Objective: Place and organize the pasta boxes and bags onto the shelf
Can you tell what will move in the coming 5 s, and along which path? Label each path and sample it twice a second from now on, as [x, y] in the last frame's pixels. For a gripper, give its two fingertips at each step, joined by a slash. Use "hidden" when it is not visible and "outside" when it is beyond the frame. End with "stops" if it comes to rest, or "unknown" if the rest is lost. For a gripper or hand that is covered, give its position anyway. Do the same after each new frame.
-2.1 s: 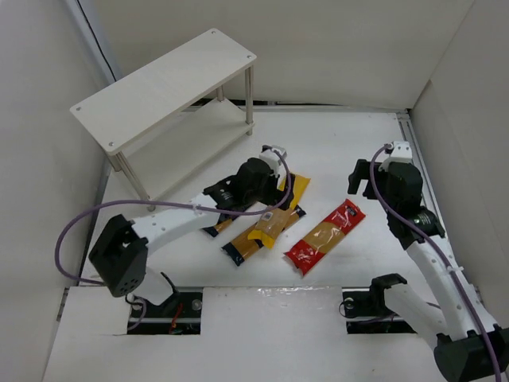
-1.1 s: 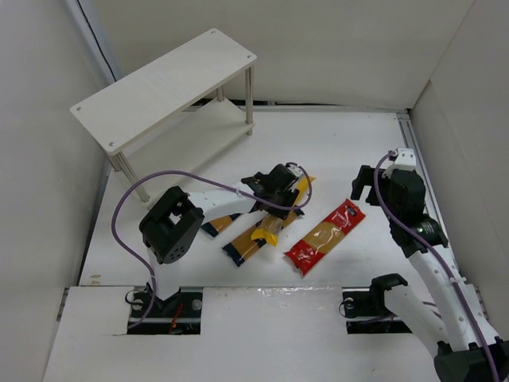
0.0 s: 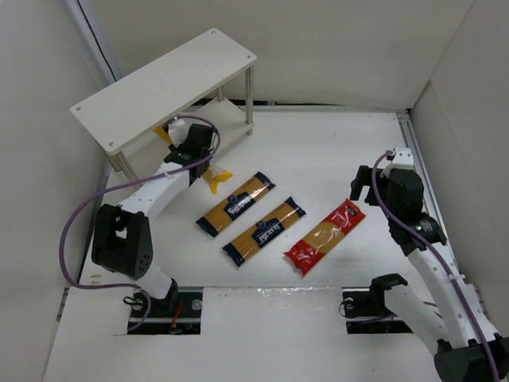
yellow spaghetti bag: [191, 156] [169, 159] [172, 159] [173, 159] [173, 159] [173, 159] [171, 159] stops
dark blue spaghetti bag: [236, 204] [236, 204] [236, 204] [236, 204] [236, 203] [236, 202] [226, 178] [211, 148] [201, 133] [203, 129] [192, 131]
robot's left gripper: [192, 158]/[198, 154] [162, 166]/[178, 150] [215, 168]/[241, 166] [228, 194]/[251, 206] [231, 194]/[252, 207] [239, 194]/[243, 196] [237, 154]/[241, 154] [206, 138]/[209, 135] [197, 127]/[198, 123] [195, 126]/[195, 123] [181, 130]/[180, 127]
robot's right gripper: [353, 181]/[382, 183] [353, 182]/[382, 185] [347, 183]/[376, 184] [337, 188]/[364, 184] [336, 190]/[363, 186] [338, 189]/[364, 185] [339, 188]/[366, 185] [339, 189]/[366, 186] [341, 185]/[369, 183] [339, 187]/[366, 182] [335, 189]/[361, 183]

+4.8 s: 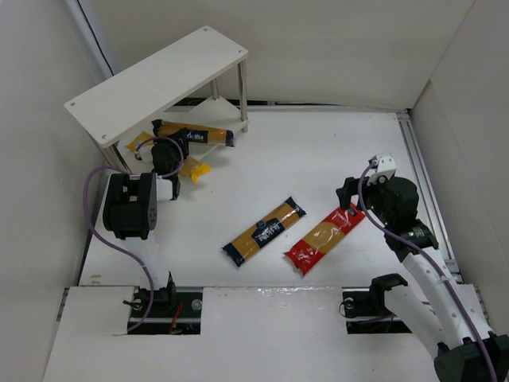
robot's left gripper: [185, 132]/[184, 129] [179, 124]/[178, 104] [194, 128]/[202, 108] [213, 140]/[231, 123] [218, 140]/[226, 133] [219, 137]/[219, 137] [202, 161]/[221, 147] [244, 189]/[271, 194] [260, 229]/[280, 247] [252, 221]/[273, 237] [269, 224]/[270, 226]
robot's right gripper: [336, 188]/[363, 183] [334, 189]/[360, 182] [334, 190]/[360, 183] [333, 191]/[358, 184] [333, 191]/[359, 184] [333, 191]/[358, 185] [333, 191]/[358, 185] [329, 194]/[352, 185] [323, 198]/[344, 185] stops

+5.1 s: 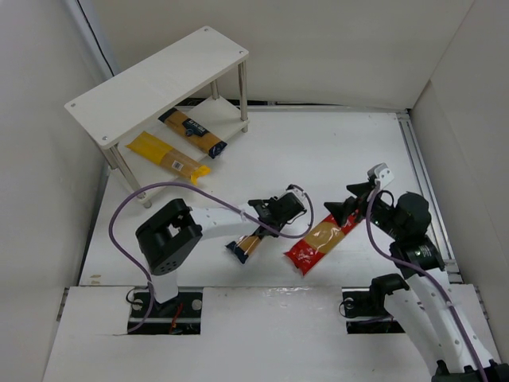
dark blue spaghetti bag: [266, 228] [271, 120] [98, 63] [126, 83] [112, 98] [107, 101] stops
red spaghetti bag: [325, 236] [325, 236] [325, 236] [325, 236] [325, 236] [325, 236] [325, 236] [325, 236] [325, 237] [325, 238] [311, 221]
robot's left gripper: [268, 222]/[271, 225] [275, 126]/[281, 127] [108, 64]/[114, 60] [134, 54]/[139, 51] [91, 88]/[114, 65] [164, 60]/[197, 53] [306, 178]/[329, 194] [317, 209]/[336, 229] [320, 227]/[336, 246] [320, 226]/[337, 243] [313, 219]/[316, 222]
robot's right gripper: [324, 201]/[345, 186] [328, 202]/[349, 186] [329, 200]/[352, 185] [330, 200]/[353, 185] [328, 199]/[351, 186] [345, 190]/[373, 188] [380, 195]/[407, 211] [387, 193]/[414, 210] stops

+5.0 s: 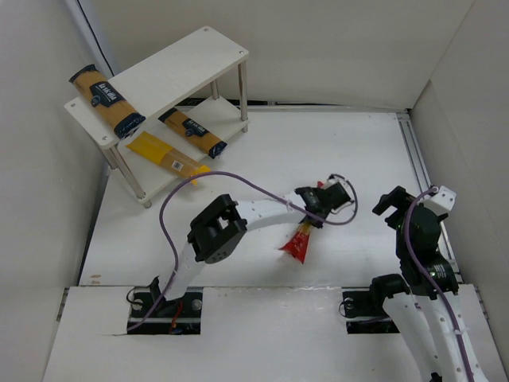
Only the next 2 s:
red spaghetti bag: [310, 220] [247, 72] [181, 46] [183, 68] [183, 68]
robot's left gripper: [309, 215]/[313, 218] [245, 69]/[249, 68] [177, 42]/[181, 39] [153, 46]/[175, 24] [218, 105]/[249, 98]
robot's right gripper: [384, 194]/[411, 209] [383, 194]/[410, 209] [381, 195]/[408, 209] [380, 195]/[408, 209] [370, 194]/[398, 204]

